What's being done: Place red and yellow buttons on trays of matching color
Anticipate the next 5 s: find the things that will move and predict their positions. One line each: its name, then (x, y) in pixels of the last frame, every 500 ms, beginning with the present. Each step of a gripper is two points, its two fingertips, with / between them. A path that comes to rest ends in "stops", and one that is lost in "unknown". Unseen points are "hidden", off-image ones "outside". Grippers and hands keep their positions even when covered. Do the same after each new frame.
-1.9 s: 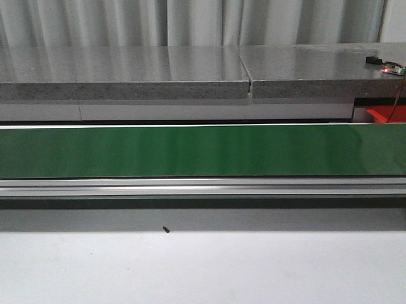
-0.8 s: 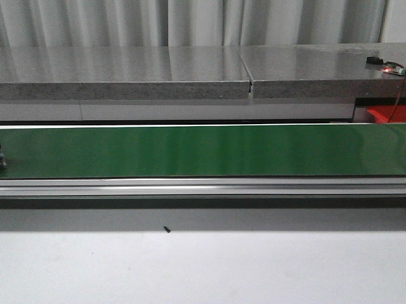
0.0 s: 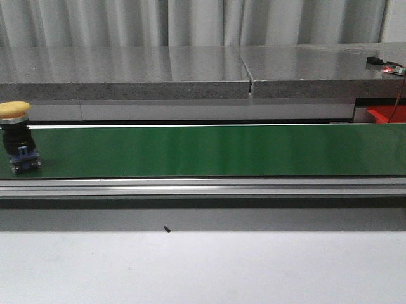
yellow push button: (18, 137) (38, 137) (61, 136) (82, 136) (103, 136) (125, 136) (146, 136) (168, 135) (189, 135) (211, 135) (232, 134)
red push button: hidden hidden hidden hidden hidden hidden hidden hidden (1, 132) (10, 128) (27, 127)

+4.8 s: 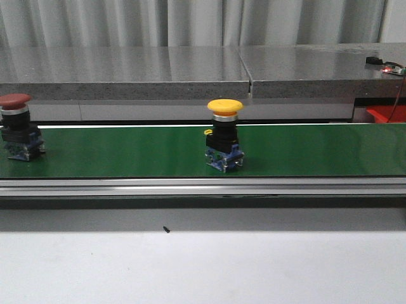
yellow push button: (224, 134) (245, 134) (268, 134) (291, 134) (313, 134) (343, 118) (376, 99) (405, 84) hidden hidden hidden
red push button: (19, 127) (38, 127) (59, 127) (79, 127) (99, 126) (118, 126) (138, 126) (157, 126) (178, 126) (198, 125) (217, 125)
robot's right gripper: outside outside outside (392, 50)/outside (352, 96)/(387, 93) (333, 113)/(357, 110) (341, 97)/(362, 95) outside outside stops

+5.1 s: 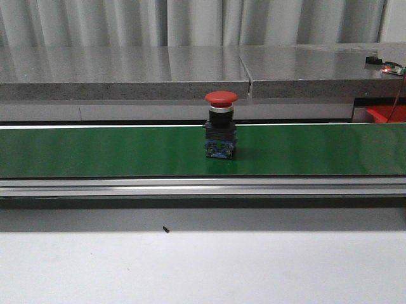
red push button: (221, 125) (240, 125) (260, 125) (281, 124) (303, 124) (323, 123) (342, 123) (361, 122) (375, 106) hidden hidden
robot's right gripper: outside outside outside outside outside outside (367, 97)/(400, 99) (368, 107)/(390, 107) (387, 74)/outside outside outside

